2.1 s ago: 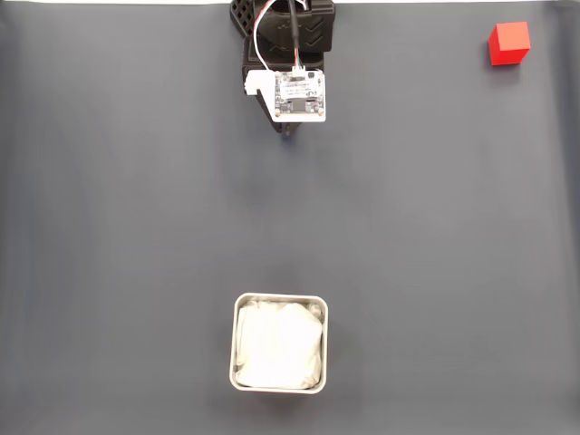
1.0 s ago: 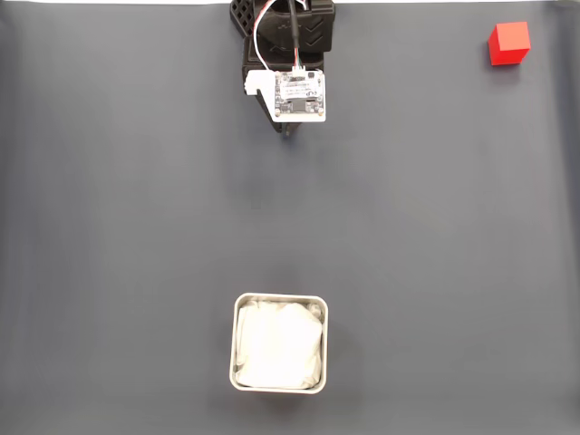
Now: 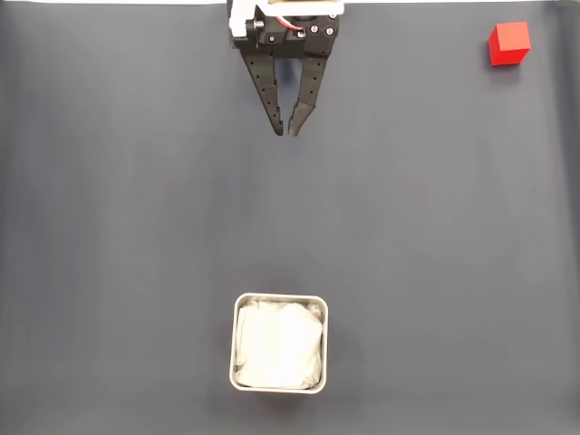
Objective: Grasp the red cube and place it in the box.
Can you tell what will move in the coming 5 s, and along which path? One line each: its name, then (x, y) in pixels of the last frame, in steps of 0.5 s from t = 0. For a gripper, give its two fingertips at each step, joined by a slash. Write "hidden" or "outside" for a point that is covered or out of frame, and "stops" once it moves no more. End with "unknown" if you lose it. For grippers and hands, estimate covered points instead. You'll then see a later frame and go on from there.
black robot gripper: (280, 135)/(292, 136) (298, 140)/(309, 141) (315, 146)/(327, 146) (333, 151)/(344, 151) (375, 147)/(385, 143) (425, 130)/(434, 124) (465, 106)/(473, 97) (478, 79)/(484, 70) (484, 52)/(490, 42) (491, 32)/(495, 21) (495, 26)/(498, 12)

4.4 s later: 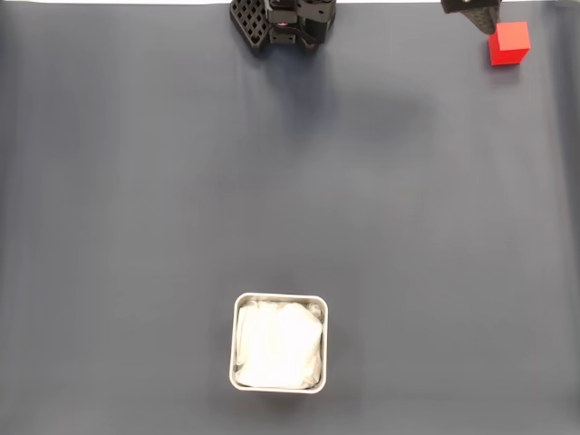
black robot gripper: (490, 34)/(495, 23) (494, 27)/(497, 14) (499, 21)/(500, 5) (501, 24)/(500, 1) (498, 35)/(496, 0) (501, 48)/(496, 0) (504, 62)/(497, 5) (505, 70)/(498, 10) (510, 73)/(503, 12) (514, 68)/(507, 10) (514, 66)/(507, 11)

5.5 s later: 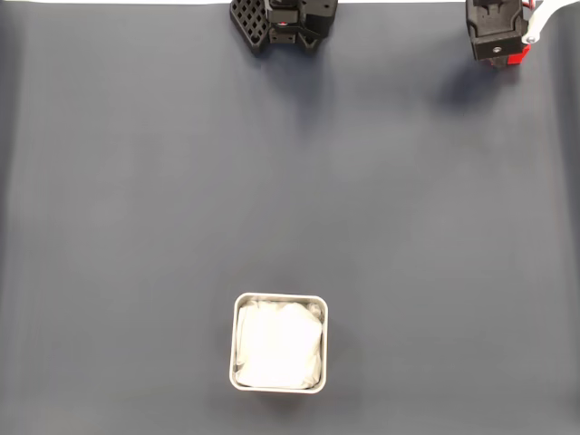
red cube: (509, 43) (508, 43) (508, 43) (511, 42) (522, 50) (532, 69) (527, 118) (519, 167) (502, 210) (457, 253) (405, 284)
black robot gripper: (499, 68)/(498, 18) (497, 62)/(498, 28) (500, 61)/(500, 29) (504, 60)/(503, 28) (516, 69)/(517, 34) (523, 85)/(531, 51) (512, 133)/(531, 98) (498, 179)/(525, 147) (477, 220)/(512, 189) (430, 259)/(472, 234) (377, 286)/(425, 273)

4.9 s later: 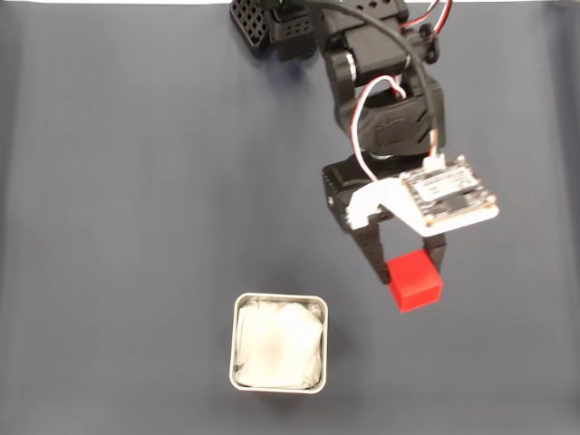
red cube: (414, 280) (369, 301) (331, 321) (301, 329) (279, 334) (272, 333) (266, 332) (267, 353) stops
black robot gripper: (386, 283)/(433, 268) (343, 300)/(391, 294) (306, 316)/(356, 317) (277, 324)/(326, 330) (256, 329)/(304, 336) (254, 330)/(328, 332) (251, 331)/(351, 327) (251, 331)/(363, 324) (251, 331)/(363, 324) (267, 264)/(334, 261) (283, 198)/(304, 198)

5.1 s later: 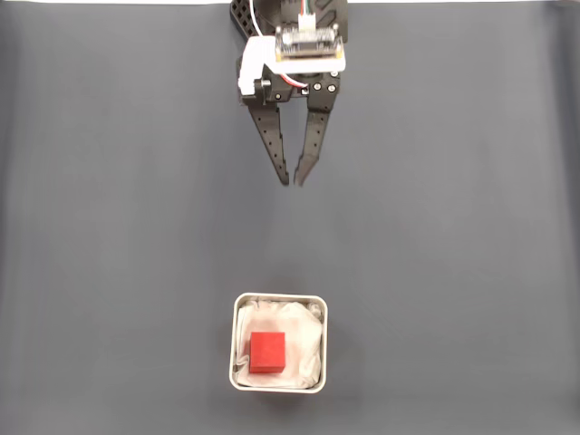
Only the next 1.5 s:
black robot gripper: (286, 185)/(298, 185) (282, 155)/(292, 157) (278, 131)/(286, 135) (278, 131)/(286, 135)

